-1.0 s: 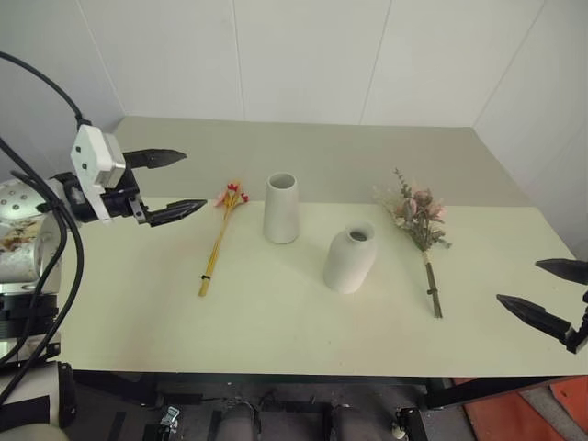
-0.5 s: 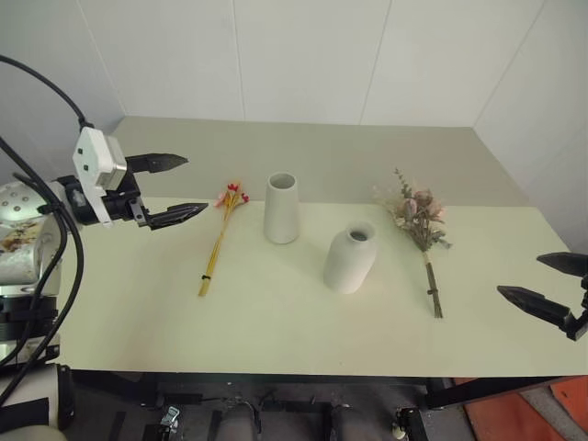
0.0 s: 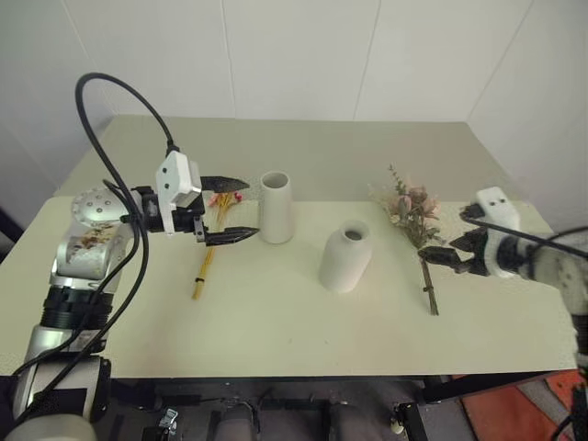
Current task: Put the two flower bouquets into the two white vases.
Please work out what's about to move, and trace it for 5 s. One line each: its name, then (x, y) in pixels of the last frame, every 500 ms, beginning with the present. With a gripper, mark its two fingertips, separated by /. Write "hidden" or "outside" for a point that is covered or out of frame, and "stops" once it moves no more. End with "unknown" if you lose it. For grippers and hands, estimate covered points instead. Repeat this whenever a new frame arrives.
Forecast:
pink rose bouquet: (414, 227) (414, 227) (426, 208) (480, 57) (439, 70) (402, 90) (395, 111) (396, 161) (408, 187) (415, 189) (420, 190)
left gripper: (250, 186)/(260, 230) (252, 192)/(263, 237) (251, 192)/(262, 237) (236, 191)/(248, 233) (229, 192)/(242, 234) (224, 192)/(238, 234) (224, 190)/(238, 232) (225, 186)/(239, 228) (205, 190)/(228, 221) (223, 223)/(231, 219) (233, 236)/(241, 235)
right gripper: (449, 243)/(418, 253) (423, 246)/(405, 256) (435, 228)/(428, 232) (454, 96)/(444, 95) (416, 117)/(405, 117) (382, 140)/(371, 140) (377, 161)/(364, 160) (379, 199)/(347, 214) (394, 263)/(365, 296) (394, 261)/(369, 303) (400, 264)/(371, 303)

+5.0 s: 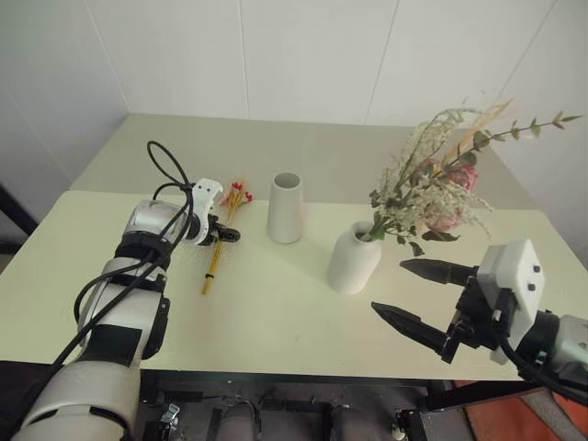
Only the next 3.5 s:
yellow wheat bouquet with red flowers: (224, 232) (196, 142) (168, 53) (204, 35) (252, 66) (271, 76) (277, 102) (282, 130)
left gripper: (233, 236)/(241, 235) (205, 146)/(211, 148) (177, 56)/(182, 61) (210, 30)/(215, 40) (259, 70)/(262, 76) (277, 79)/(279, 86) (256, 95)/(268, 107) (226, 113)/(251, 133)
right gripper: (400, 264)/(371, 303) (402, 265)/(373, 303) (405, 266)/(375, 303) (401, 269)/(368, 306) (402, 271)/(367, 309) (403, 271)/(367, 308) (408, 273)/(373, 309) (415, 274)/(379, 310)

